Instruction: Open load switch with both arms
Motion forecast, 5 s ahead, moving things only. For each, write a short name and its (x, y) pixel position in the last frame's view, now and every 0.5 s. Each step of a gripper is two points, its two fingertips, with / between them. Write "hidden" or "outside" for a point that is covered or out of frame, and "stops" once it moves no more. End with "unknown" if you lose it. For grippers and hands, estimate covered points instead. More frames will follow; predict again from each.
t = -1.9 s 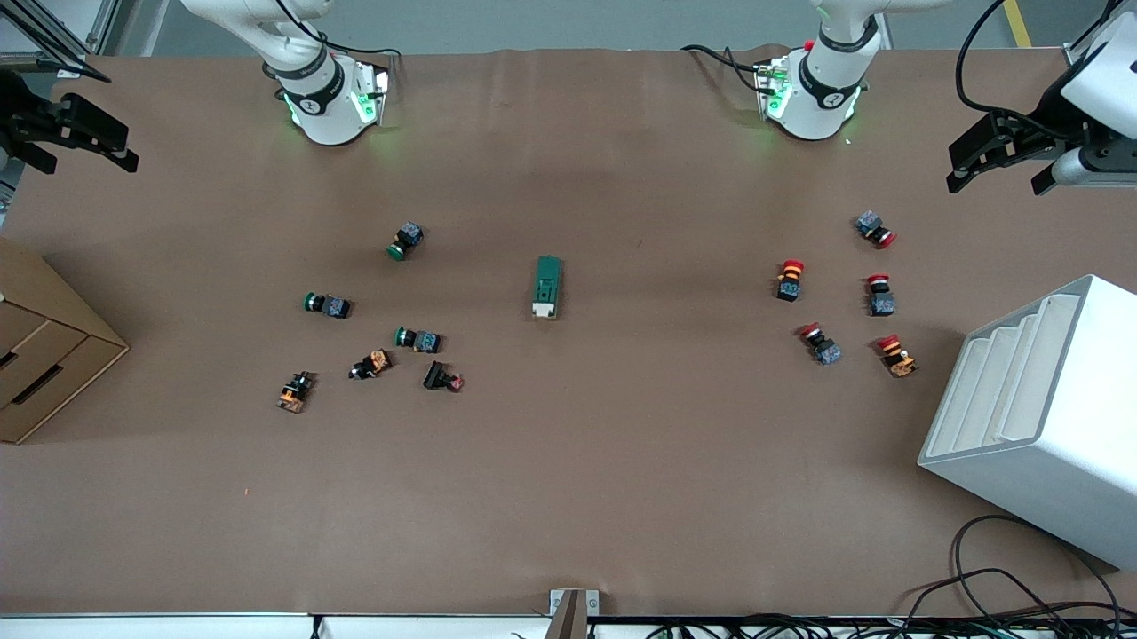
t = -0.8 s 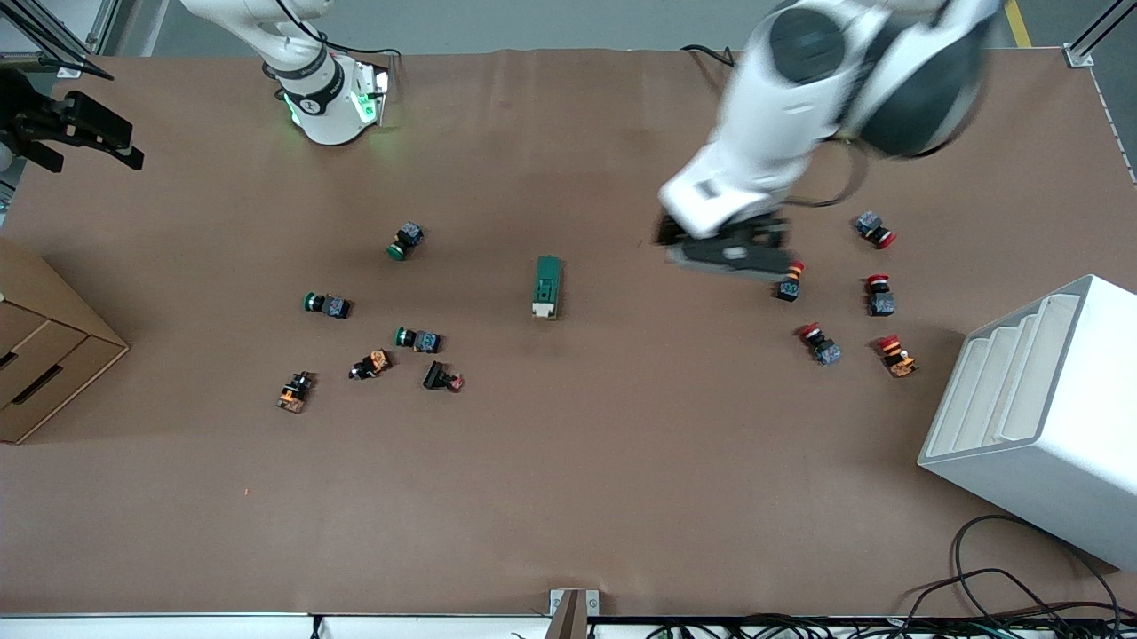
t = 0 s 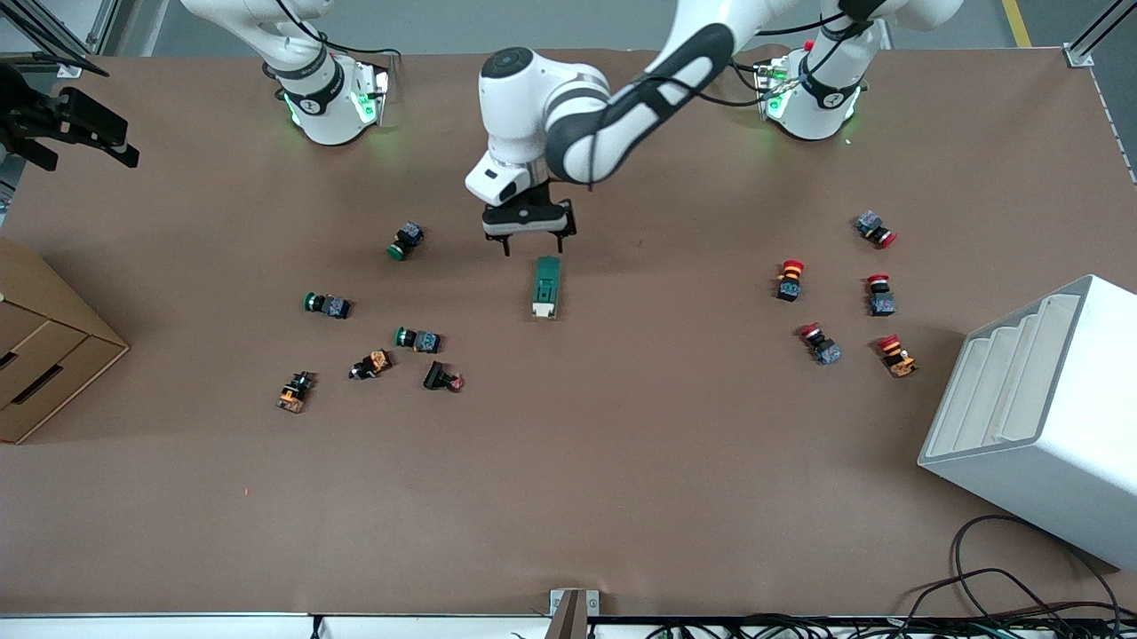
robot's right gripper: (62, 168)/(136, 164) (90, 211)/(159, 208) (134, 270)/(195, 272) (259, 277)/(315, 297) (381, 269)/(418, 310) (471, 276)/(486, 323) (530, 271)/(538, 316) (533, 268)/(541, 313) (535, 269)/(543, 313) (535, 267)/(543, 311) (534, 242)/(544, 287)

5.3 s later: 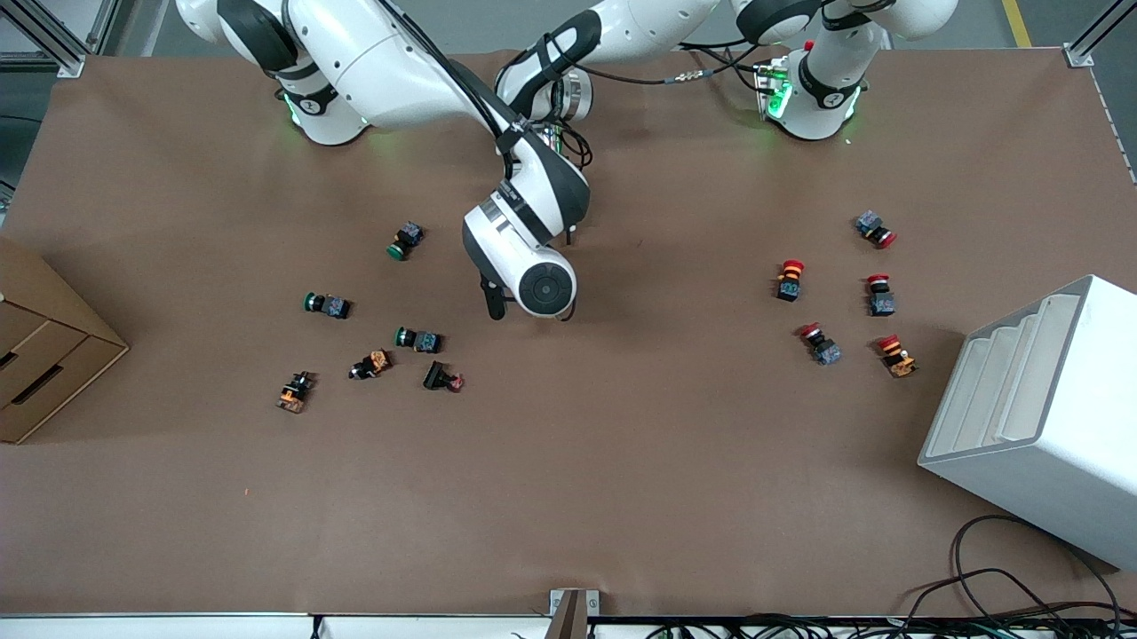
robot's left gripper: (527, 245)/(568, 243) (527, 245)/(568, 243) (527, 245)/(568, 243) (527, 245)/(568, 243) (527, 245)/(568, 243) (527, 245)/(568, 243) (526, 245)/(568, 243) (526, 246)/(568, 244) (526, 246)/(568, 243) (513, 260)/(558, 250) (538, 329)/(589, 312)
robot's right gripper: (533, 237)/(543, 282) (533, 226)/(544, 271) (537, 221)/(549, 265) (537, 222)/(549, 265) (537, 222)/(549, 265) (536, 223)/(549, 266) (528, 238)/(543, 281) (475, 273)/(501, 315) (332, 304)/(382, 334) (202, 321)/(263, 330) (126, 313)/(191, 313)

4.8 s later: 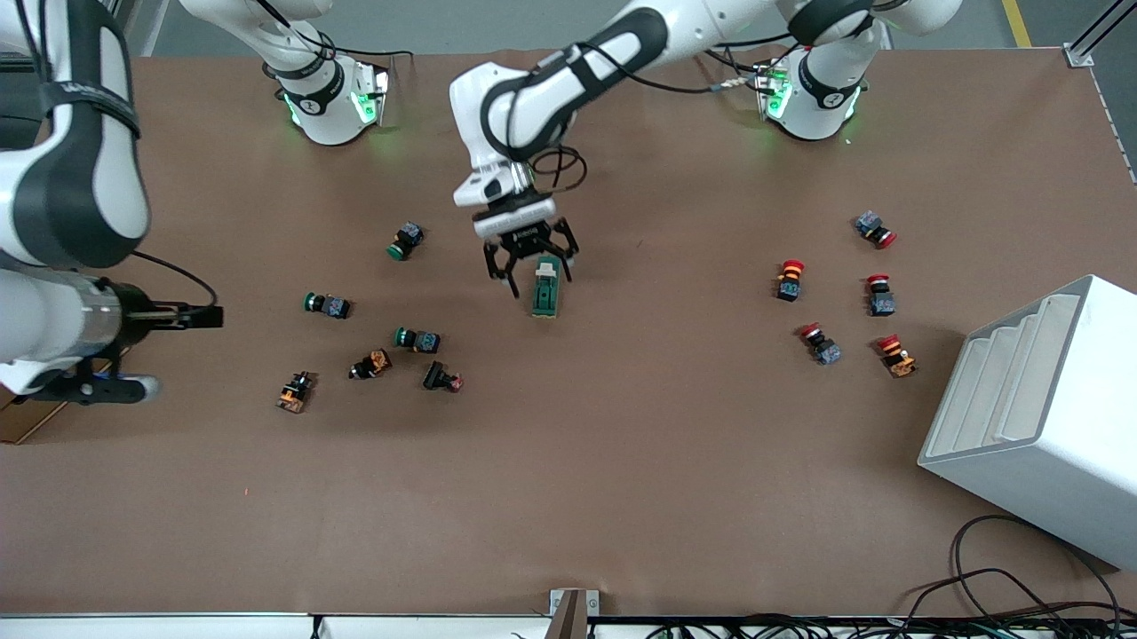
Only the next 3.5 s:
robot's left gripper: (521, 298)/(569, 283) (580, 366)/(636, 348) (627, 389)/(686, 372) (682, 387)/(744, 369) (774, 356)/(844, 341) (886, 289)/(967, 286) (966, 226)/(1053, 222) (1005, 188)/(1089, 183)
robot's right gripper: (156, 315)/(220, 317) (106, 301)/(174, 302) (102, 287)/(172, 286) (68, 249)/(142, 249) (60, 224)/(134, 225) (55, 215)/(130, 217) (54, 183)/(130, 183) (47, 173)/(123, 175)

